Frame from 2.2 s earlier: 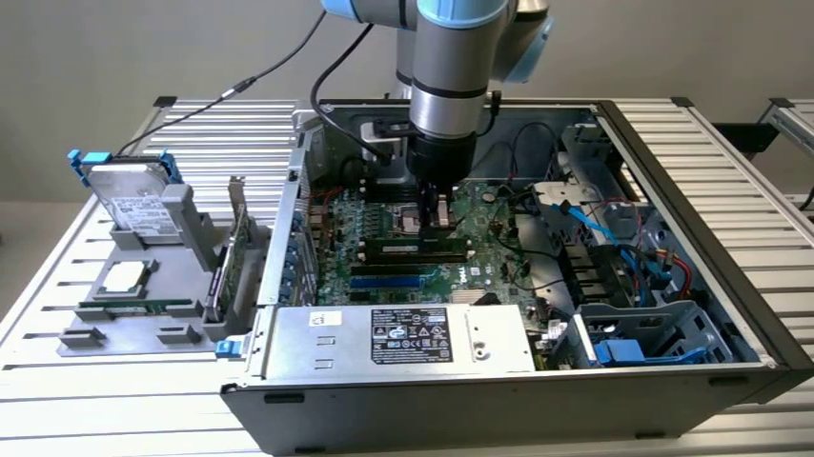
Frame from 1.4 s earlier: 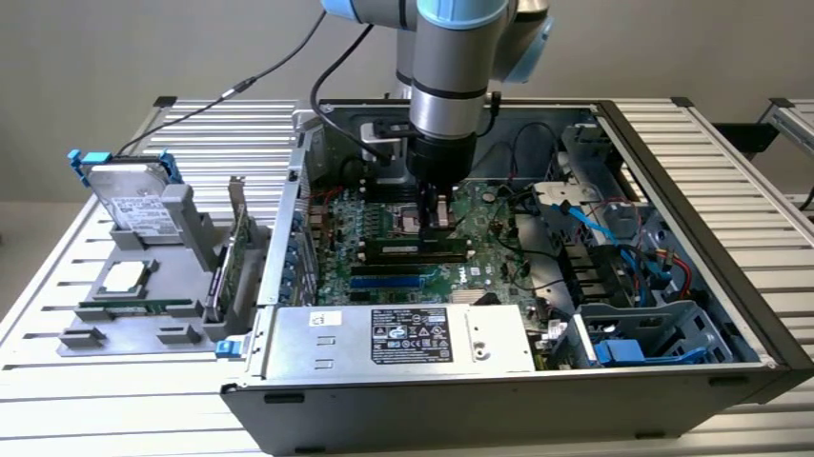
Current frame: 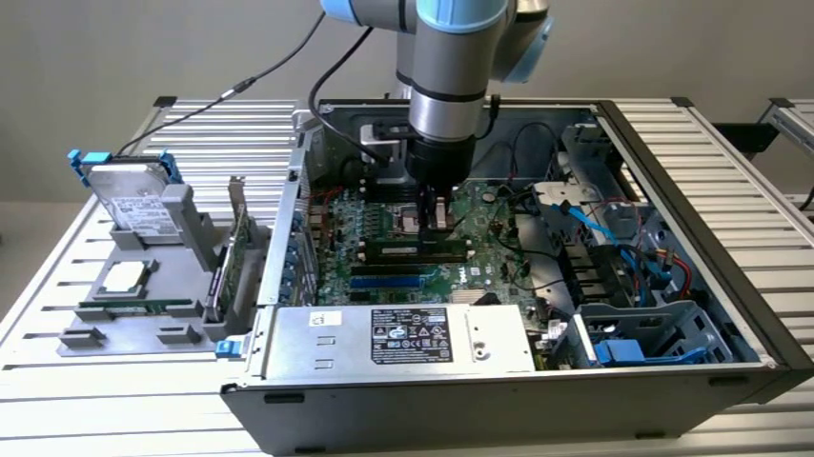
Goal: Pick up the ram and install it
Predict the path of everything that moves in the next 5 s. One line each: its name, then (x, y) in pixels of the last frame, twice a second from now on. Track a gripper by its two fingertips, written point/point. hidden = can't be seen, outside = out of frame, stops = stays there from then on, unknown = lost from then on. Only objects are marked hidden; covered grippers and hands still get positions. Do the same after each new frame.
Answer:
gripper: (425, 248)/(425, 250) (425, 248)/(425, 250) (424, 246)/(425, 252) (423, 240)/(426, 255) (423, 231)/(427, 249) (423, 228)/(426, 244) (424, 234)/(425, 239) (425, 236)/(425, 236) (425, 236)/(425, 236) (425, 236)/(425, 236) (432, 236)/(432, 236)

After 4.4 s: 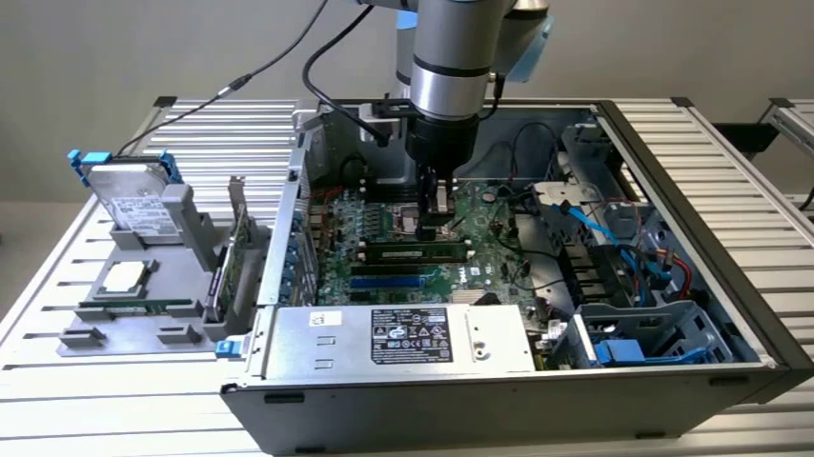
gripper: (425, 236)/(425, 236) (429, 236)/(429, 236) (444, 236)/(444, 236) (444, 239)/(444, 239) (444, 242)/(444, 242) (443, 244)/(443, 244) (443, 245)/(443, 245) (443, 246)/(443, 246) (443, 245)/(443, 245) (439, 244)/(439, 244) (431, 244)/(431, 244)

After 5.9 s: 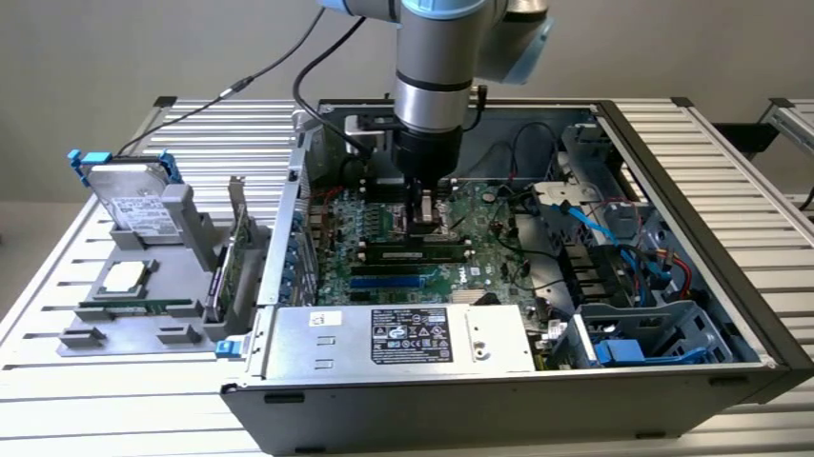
gripper: (413, 244)/(413, 244) (404, 244)/(404, 244) (400, 244)/(401, 244) (400, 245)/(400, 246) (400, 246)/(400, 246) (400, 240)/(400, 240) (406, 234)/(406, 235) (417, 234)/(417, 234) (426, 233)/(426, 233) stops

